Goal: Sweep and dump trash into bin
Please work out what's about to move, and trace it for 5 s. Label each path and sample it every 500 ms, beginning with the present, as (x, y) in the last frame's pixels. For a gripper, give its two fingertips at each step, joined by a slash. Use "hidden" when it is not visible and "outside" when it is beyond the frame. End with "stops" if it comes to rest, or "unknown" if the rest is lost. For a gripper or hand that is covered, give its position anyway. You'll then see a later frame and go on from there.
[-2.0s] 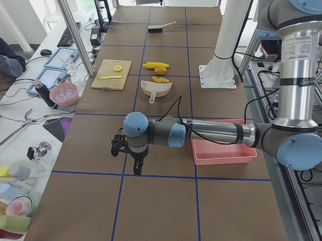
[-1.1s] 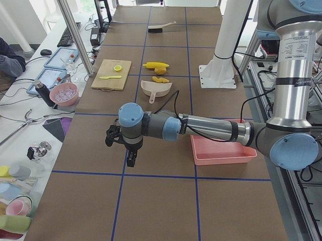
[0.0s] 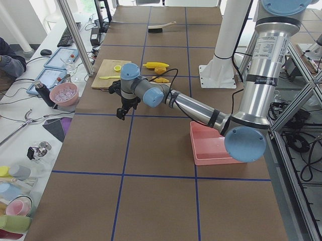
hand brush with black bristles: (159, 28) (159, 28) (159, 28) (159, 28) (159, 28) (159, 27) (157, 27) (154, 26) (155, 29) (159, 39) (163, 50)
robot's left gripper: (123, 118)/(134, 109) (136, 101)/(149, 98) (147, 90)/(159, 89) (148, 91)/(161, 91) (149, 96)/(162, 95) (149, 98)/(162, 98) (148, 99)/(161, 99) stops
robot's right gripper: (165, 7)/(164, 4) (169, 12)/(168, 9) (171, 20)/(169, 16) (171, 27)/(169, 23) (172, 29)/(170, 25) (172, 29)/(171, 26) (172, 29)/(171, 27) (170, 26)/(169, 24) (165, 27)/(165, 25) (169, 39)/(169, 37) (178, 51)/(177, 49)

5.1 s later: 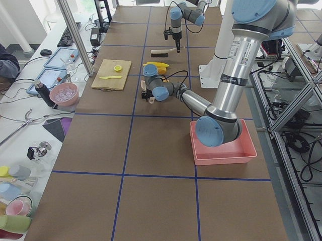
hand brush with black bristles: (165, 52) (164, 58) (163, 63) (164, 69) (166, 75) (167, 79) (168, 79) (169, 80) (169, 79) (169, 78) (167, 73)
yellow corn cob: (156, 65) (156, 66) (155, 69) (154, 74) (154, 79) (153, 82) (153, 84) stops
robot's right gripper: (179, 54)/(179, 52) (179, 60)/(178, 58) (177, 64)/(177, 63) (176, 69)/(176, 67) (177, 75)/(177, 73) (179, 81)/(179, 79) (181, 82)/(181, 81) (181, 81)/(181, 80) (181, 81)/(181, 80) (182, 78)/(182, 77) (181, 73)/(181, 72)

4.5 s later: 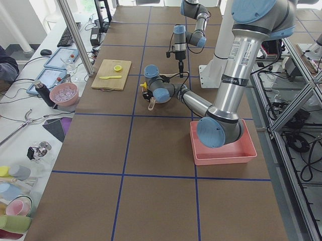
hand brush with black bristles: (170, 78) (167, 73) (165, 69) (163, 72) (163, 77) (163, 81) (163, 82) (162, 82) (162, 80) (162, 78) (161, 77)
robot's left gripper: (152, 101)/(157, 101) (151, 104)/(160, 104) (152, 104)/(160, 105) (154, 105)/(160, 105) (155, 105)/(159, 105) stops
robot's right gripper: (181, 78)/(181, 77) (182, 73)/(182, 72) (180, 69)/(179, 68) (177, 72)/(176, 70) (176, 78)/(175, 76) (177, 81)/(176, 79) (177, 82)/(176, 81) (177, 83)/(176, 81) (177, 81)/(176, 80) (177, 78)/(176, 77) (176, 77)/(176, 75)

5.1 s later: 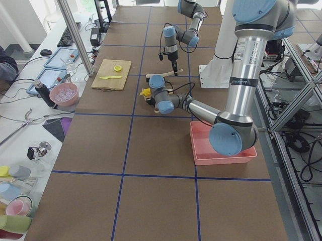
beige dustpan: (157, 97) (156, 96) (156, 96) (154, 98) (152, 101) (151, 104) (147, 110) (157, 117) (171, 124) (184, 130) (195, 133)
hand brush with black bristles: (161, 76) (162, 74) (163, 72) (162, 59) (160, 45) (159, 31) (159, 28) (159, 28) (159, 29) (159, 29) (164, 27)
yellow corn cob: (152, 91) (151, 90) (150, 89) (148, 92) (147, 96) (145, 100) (141, 107) (150, 115) (163, 122) (176, 129) (186, 131)
brown toy potato: hidden hidden hidden hidden hidden (154, 102) (151, 108) (161, 114) (174, 121) (188, 127) (198, 129)
toy ginger root: hidden hidden hidden hidden hidden (160, 103) (157, 108) (168, 114) (182, 119) (196, 125) (207, 128)
robot's left gripper: (157, 106)/(157, 106) (157, 106)/(157, 106) (157, 105)/(157, 105) (158, 106)/(158, 106) (162, 112)/(162, 112) (161, 116)/(161, 115) (159, 122)/(160, 122) (166, 131)/(166, 131) (183, 141)/(183, 141) (204, 144)/(204, 144) (220, 146)/(220, 146)
robot's right gripper: (176, 76)/(176, 75) (177, 76)/(176, 75) (178, 72)/(178, 71) (178, 60)/(177, 58) (172, 41)/(171, 39) (172, 30)/(172, 28) (172, 28)/(172, 27) (171, 31)/(170, 30) (171, 32)/(170, 30) (172, 31)/(172, 29) (176, 29)/(176, 28)

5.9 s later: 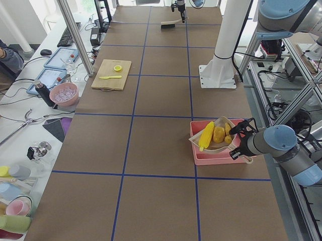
beige dustpan: (216, 138) (220, 139) (223, 141) (225, 144) (228, 147) (231, 151) (232, 153) (232, 154) (230, 153) (225, 147) (213, 132)
yellow corn cob: (206, 136) (206, 135) (203, 134) (199, 137) (199, 141) (198, 145) stops
brown toy potato: (218, 135) (218, 135) (216, 134) (213, 136) stops
toy ginger root: (227, 134) (228, 136) (227, 137) (226, 138) (227, 140) (228, 142) (230, 144) (231, 145) (230, 144) stops
robot's left gripper: (233, 152)/(233, 152) (234, 153)/(234, 153) (240, 153)/(240, 153) (243, 157)/(243, 157) (245, 159)/(246, 159) (247, 159)/(247, 159) (249, 160)/(249, 160) (249, 161)/(249, 161) (246, 161)/(246, 161) (243, 156)/(243, 156) (230, 142)/(230, 142)
robot's right gripper: (184, 24)/(184, 23) (186, 23)/(186, 21) (187, 22)/(187, 21) (187, 22)/(186, 21) (186, 23)/(186, 19) (185, 23)/(184, 18) (177, 21)/(176, 17) (163, 13)/(163, 9) (156, 7)/(155, 2) (156, 6)/(155, 3) (157, 8)/(157, 5)

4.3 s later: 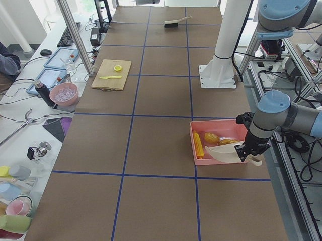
beige dustpan: (229, 152) (217, 137) (205, 123) (194, 113) (182, 103) (171, 94) (165, 92) (164, 90) stops
robot's left gripper: (245, 160)/(245, 160) (236, 146)/(236, 146) (218, 133)/(218, 133) (196, 120)/(197, 120) (186, 107)/(186, 107) (178, 104)/(179, 104) (171, 102)/(172, 102) (166, 99)/(166, 99) (163, 97)/(163, 97) (162, 95)/(165, 96) (153, 93)/(166, 93)
robot's right gripper: (155, 5)/(154, 1) (157, 8)/(157, 4) stops

